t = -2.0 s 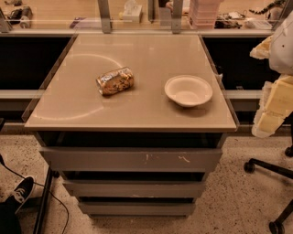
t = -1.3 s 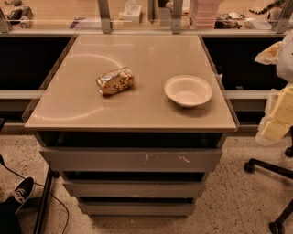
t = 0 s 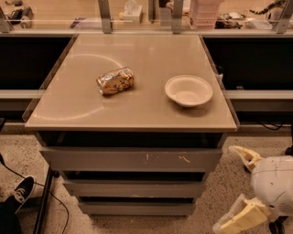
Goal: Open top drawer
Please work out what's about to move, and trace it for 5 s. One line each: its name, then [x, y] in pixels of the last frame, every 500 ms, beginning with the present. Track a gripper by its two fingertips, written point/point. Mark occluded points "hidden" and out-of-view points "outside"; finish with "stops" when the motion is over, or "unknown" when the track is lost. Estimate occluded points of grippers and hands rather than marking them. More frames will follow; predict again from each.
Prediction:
white robot gripper with yellow fingers: [230, 148]/[217, 229] [209, 148]/[194, 222] [196, 144]/[180, 213] [198, 148]/[181, 216] [192, 149]/[178, 208] [190, 142]/[177, 198] [190, 135]/[177, 191] [190, 139]/[177, 193] [193, 142]/[178, 195] [192, 139]/[177, 191] [191, 137]/[177, 187]

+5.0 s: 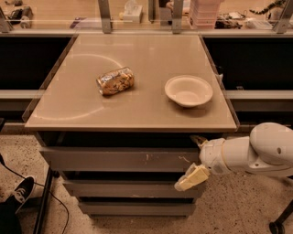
gray top drawer: [131, 145] [131, 146] [131, 147] [131, 150] [130, 155] [130, 160] [130, 164] [129, 165] [129, 168] [129, 172] [128, 177]
white robot gripper with yellow fingers: [191, 137]/[177, 187] [190, 139]/[177, 190] [191, 142]/[180, 191] [195, 148]/[184, 198] [202, 158]/[192, 213] [203, 165]/[195, 224] [203, 172]/[199, 232] [199, 176]/[196, 232] [199, 180]/[198, 232] [199, 187]/[199, 232] [200, 194]/[201, 232]

